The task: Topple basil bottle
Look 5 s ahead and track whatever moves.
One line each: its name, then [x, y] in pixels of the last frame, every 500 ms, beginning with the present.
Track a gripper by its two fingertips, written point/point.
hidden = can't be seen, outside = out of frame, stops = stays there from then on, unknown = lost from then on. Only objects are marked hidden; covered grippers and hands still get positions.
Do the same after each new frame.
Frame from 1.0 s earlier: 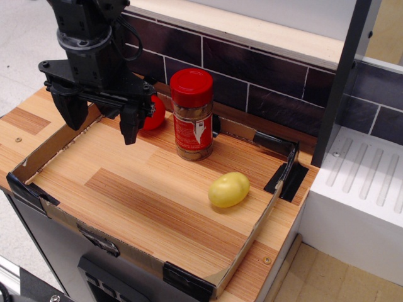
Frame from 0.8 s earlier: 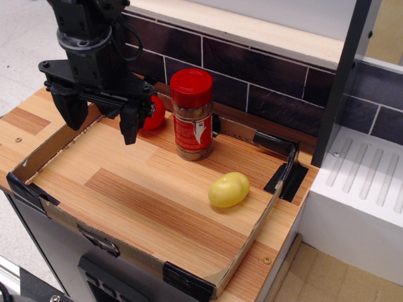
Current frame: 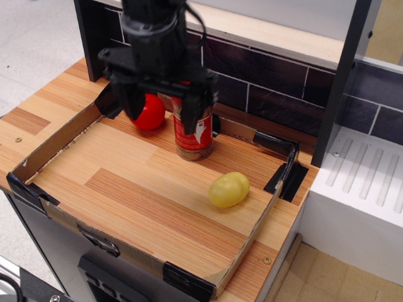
basil bottle with red cap: [193, 115] [193, 115] [193, 115] [192, 114] [191, 112] [192, 118] [185, 123] [177, 133] [166, 149] [156, 156] [152, 160]
black robot gripper: [134, 119]/[190, 134] [150, 107]/[204, 119] [159, 94]/[211, 103] [162, 92]/[213, 101] [164, 92]/[211, 101] [157, 98]/[203, 110] [149, 106]/[193, 120] [138, 128]/[180, 146] [120, 162]/[161, 183] [108, 178]/[149, 199] [101, 191]/[144, 209]

